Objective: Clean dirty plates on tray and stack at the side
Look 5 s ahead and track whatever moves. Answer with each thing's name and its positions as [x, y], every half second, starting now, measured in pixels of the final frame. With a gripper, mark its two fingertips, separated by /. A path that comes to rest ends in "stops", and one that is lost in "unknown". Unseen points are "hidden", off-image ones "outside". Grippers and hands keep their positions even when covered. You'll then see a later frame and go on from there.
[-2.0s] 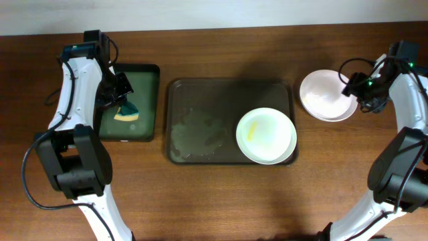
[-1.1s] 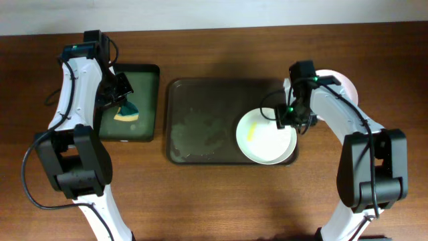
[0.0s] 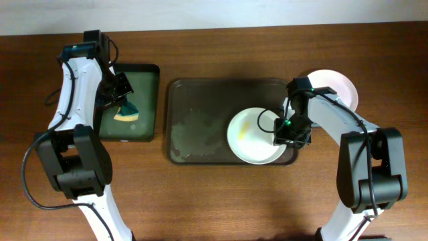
white plate: [257, 136] [241, 132] [229, 127] [225, 123] [223, 124] [225, 125] stops
green and yellow sponge: [124, 106] [135, 105] [147, 103] [173, 104] [203, 112] [218, 119] [224, 123] [211, 125] [204, 119] [210, 113] [210, 123]
robot's left gripper: [123, 105]/[123, 105] [130, 103]/[130, 103] [142, 101]/[142, 101] [175, 102]/[175, 102] [210, 113]/[210, 113] [218, 119]/[218, 119] [227, 124]/[227, 124] [213, 129]/[213, 129] [184, 107]/[184, 107] [213, 109]/[213, 109] [213, 124]/[213, 124]
robot's right gripper: [275, 144]/[285, 146] [260, 133]/[263, 133] [259, 133]/[261, 134] [250, 126]/[250, 126] stops

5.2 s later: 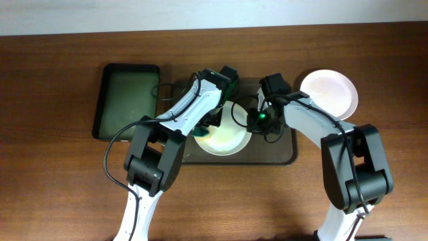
white plate: [223, 128] [227, 123] [227, 96] [227, 74] [242, 90] [312, 81] [328, 89] [328, 92] stops
green and yellow sponge: [205, 124] [175, 108] [138, 99] [130, 100] [131, 103] [131, 104] [131, 103] [130, 100] [126, 99] [134, 106] [131, 105]
robot's left gripper: [196, 124]/[196, 124] [166, 105]/[166, 105] [136, 97]/[136, 97] [128, 99]/[128, 99] [129, 102]/[129, 102] [129, 102]/[129, 102] [129, 102]/[129, 102] [129, 97]/[129, 97] [122, 98]/[122, 98] [128, 109]/[144, 101] [99, 90]/[129, 74]
robot's right gripper: [251, 129]/[251, 129] [257, 120]/[257, 120] [252, 77]/[252, 77] [235, 61]/[235, 61] [252, 79]/[252, 79] [344, 80]/[344, 80] [350, 102]/[352, 103] [354, 95]/[360, 100] [306, 83]/[320, 87] [260, 92]/[282, 93] [260, 99]/[292, 99]

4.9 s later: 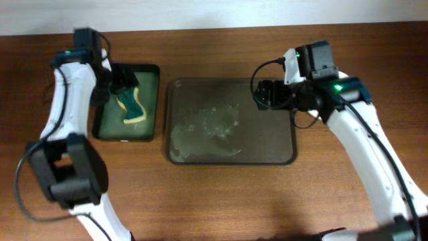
robot's left gripper: [106, 97]/[135, 83] [97, 110]/[131, 93] [97, 109]/[131, 93] [97, 109]/[131, 93] [97, 109]/[131, 93] [97, 109]/[131, 93] [97, 109]/[131, 93] [97, 109]/[131, 93] [97, 109]/[131, 93] [96, 119]/[131, 102] [91, 138]/[130, 129]
robot's right gripper: [255, 97]/[286, 97] [287, 139]/[325, 136] [286, 145]/[323, 142] [282, 136]/[318, 132] [292, 153]/[326, 147] [289, 149]/[322, 140] [288, 147]/[321, 138] [288, 150]/[320, 143] stops

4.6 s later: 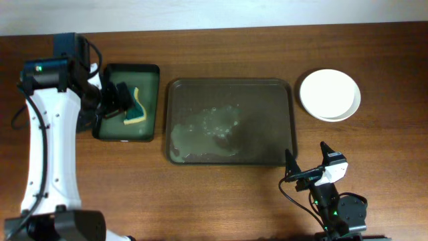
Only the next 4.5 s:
robot's left gripper: [95, 125]/[130, 109] [95, 145]/[133, 138] [112, 150]/[147, 149] [110, 153]/[146, 152] stops

